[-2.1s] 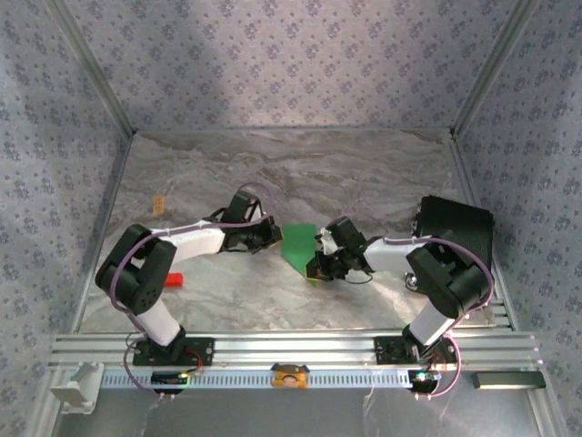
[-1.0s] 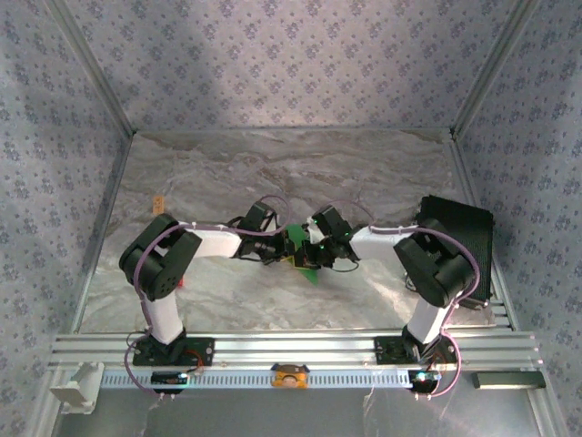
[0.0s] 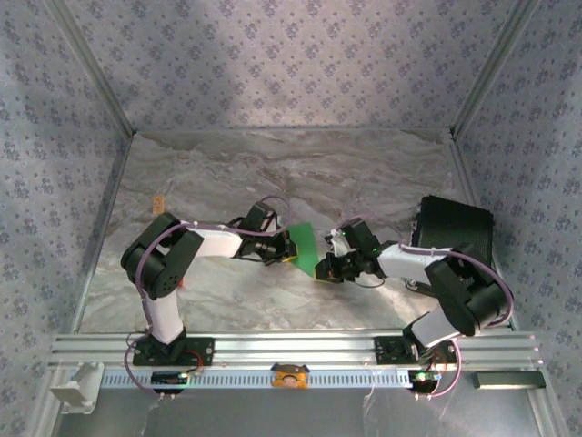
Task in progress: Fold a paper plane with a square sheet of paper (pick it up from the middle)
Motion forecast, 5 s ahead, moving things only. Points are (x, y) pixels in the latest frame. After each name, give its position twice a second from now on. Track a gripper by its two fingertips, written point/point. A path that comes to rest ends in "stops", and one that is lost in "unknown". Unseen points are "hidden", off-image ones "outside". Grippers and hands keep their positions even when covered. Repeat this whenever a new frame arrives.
robot's left gripper: (296, 255)/(296, 255) (296, 255)/(296, 255) (296, 255)/(296, 255) (297, 255)/(297, 255) (297, 255)/(297, 255) (297, 253)/(297, 253) (299, 262)/(299, 262) (288, 254)/(288, 254) (277, 248)/(277, 248) (269, 245)/(282, 237) (265, 244)/(277, 238)
robot's right gripper: (314, 277)/(315, 277) (317, 282)/(318, 283) (316, 271)/(316, 271) (318, 281)/(319, 281) (313, 268)/(314, 268) (313, 275)/(314, 276) (312, 275)/(313, 275) (312, 274)/(313, 274) (312, 272)/(313, 273) (317, 248)/(326, 251) (312, 251)/(318, 253)

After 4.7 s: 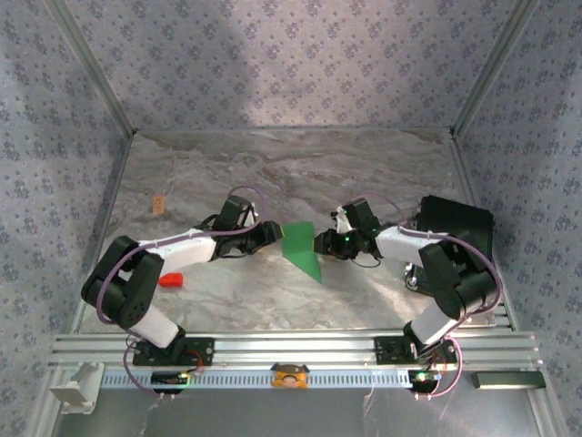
robot's left gripper: (268, 243)/(281, 236) (264, 244)/(277, 238) (265, 247)/(278, 240) (272, 245)/(284, 237) (275, 243)/(286, 235) (283, 239)/(288, 234) (289, 236)/(290, 236) stops
robot's right gripper: (314, 249)/(322, 251) (313, 252)/(316, 253) (312, 251)/(316, 252) (314, 250)/(314, 250) (316, 249)/(316, 249) (317, 248)/(317, 248) (318, 242)/(325, 244) (313, 259)/(322, 255) (305, 268)/(313, 259) (305, 264)/(312, 256) (306, 264)/(311, 258)

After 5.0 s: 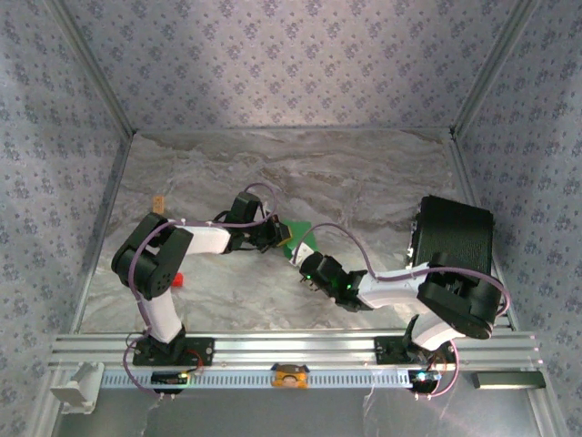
robot's left gripper: (292, 237)/(292, 237) (292, 237)/(292, 237) (293, 236)/(293, 236) (293, 236)/(293, 236) (289, 237)/(295, 232) (282, 231)/(289, 225) (286, 236)/(288, 234) (290, 238)/(291, 238) (291, 238)/(291, 238) (296, 240)/(296, 240) (295, 245)/(295, 245)

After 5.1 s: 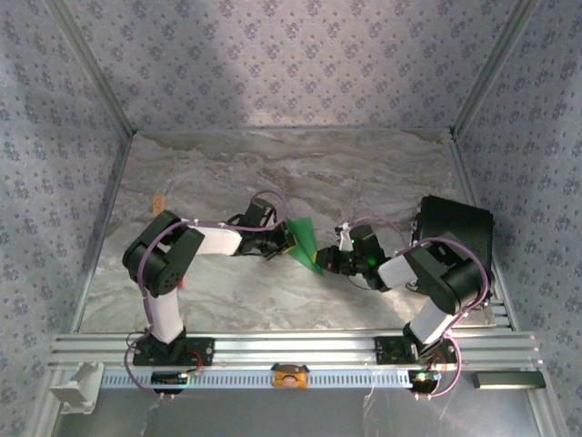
robot's left gripper: (294, 246)/(294, 245) (293, 246)/(293, 246) (292, 246)/(292, 246) (301, 234)/(301, 234) (305, 236)/(305, 236) stops
robot's right gripper: (313, 258)/(314, 258) (314, 258)/(314, 258) (314, 258)/(314, 258) (314, 258)/(315, 258) (315, 258)/(316, 258) (316, 258)/(316, 258) (316, 258)/(316, 258) (316, 258)/(316, 258) (317, 260)/(318, 261) (320, 266)/(320, 266) (320, 268)/(322, 269)

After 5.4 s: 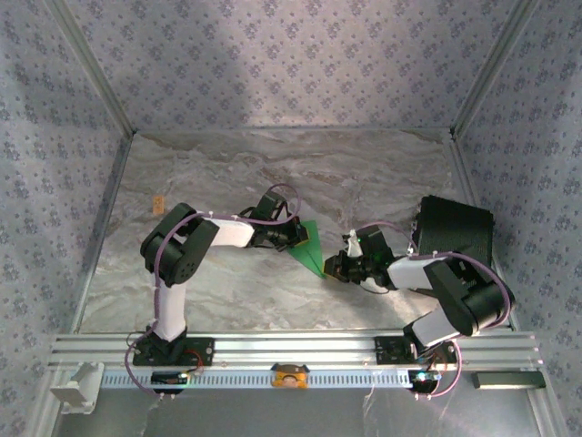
robot's right gripper: (322, 270)/(323, 271) (324, 273)/(324, 274) (325, 276)/(326, 276) (326, 270)/(328, 271) (310, 258)/(310, 259) (313, 266)/(314, 266) (319, 272)/(319, 272) (325, 280)/(326, 280) (311, 256)/(312, 256) stops

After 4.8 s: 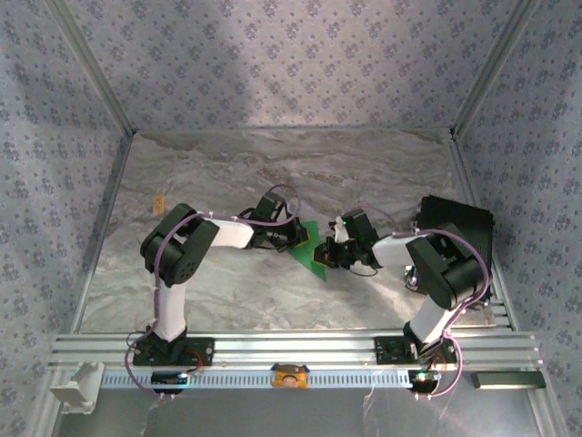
robot's left gripper: (308, 240)/(308, 240) (312, 247)/(312, 247) (311, 248)/(311, 248) (310, 243)/(310, 243) (304, 236)/(304, 236) (301, 230)/(301, 230) (295, 221)/(295, 221) (293, 218)/(293, 218) (292, 212)/(292, 212) (305, 231)/(305, 231) (305, 231)/(305, 231)

